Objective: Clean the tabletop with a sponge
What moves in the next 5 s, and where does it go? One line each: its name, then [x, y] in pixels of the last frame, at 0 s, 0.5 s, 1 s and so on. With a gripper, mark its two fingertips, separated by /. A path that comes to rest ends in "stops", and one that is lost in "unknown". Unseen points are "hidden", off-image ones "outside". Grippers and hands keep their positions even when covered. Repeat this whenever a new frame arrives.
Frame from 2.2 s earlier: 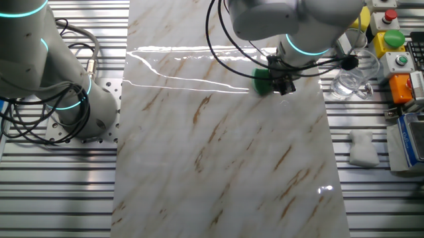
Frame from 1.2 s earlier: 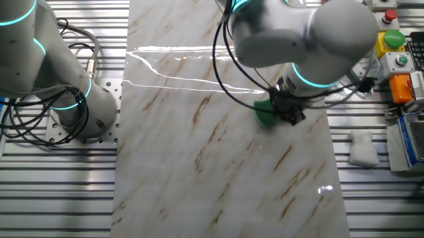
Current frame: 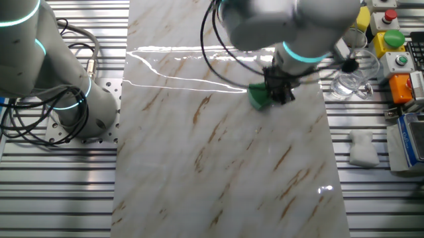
green sponge: [265, 93] [266, 89] [266, 90] [266, 90] [265, 89] [264, 87] stops
gripper: [271, 94]/[271, 94] [271, 93]/[272, 94] [272, 93]/[272, 94] [271, 93]/[272, 94] [271, 93]/[272, 94] [269, 90]/[274, 97] [266, 84]/[279, 101] stops

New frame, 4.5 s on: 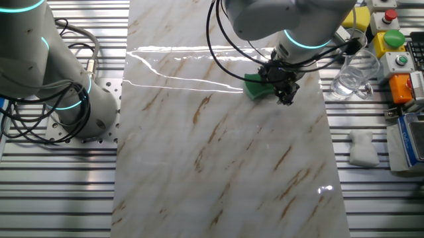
gripper: [264, 82]/[280, 102] [266, 85]/[278, 100] [266, 85]/[277, 100] [266, 85]/[277, 100] [266, 85]/[277, 100] [262, 82]/[273, 97] [262, 83]/[273, 98] [263, 82]/[273, 98] [262, 82]/[273, 97] stops

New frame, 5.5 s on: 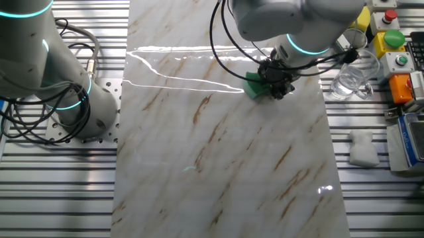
gripper: [264, 84]/[271, 94] [264, 84]/[271, 95] [264, 84]/[271, 94] [264, 83]/[271, 94] [257, 81]/[264, 93] [257, 92]/[265, 104] [263, 101]/[271, 112] [260, 103]/[268, 114] [260, 99]/[271, 117] [261, 99]/[271, 117] [281, 116]/[294, 134]

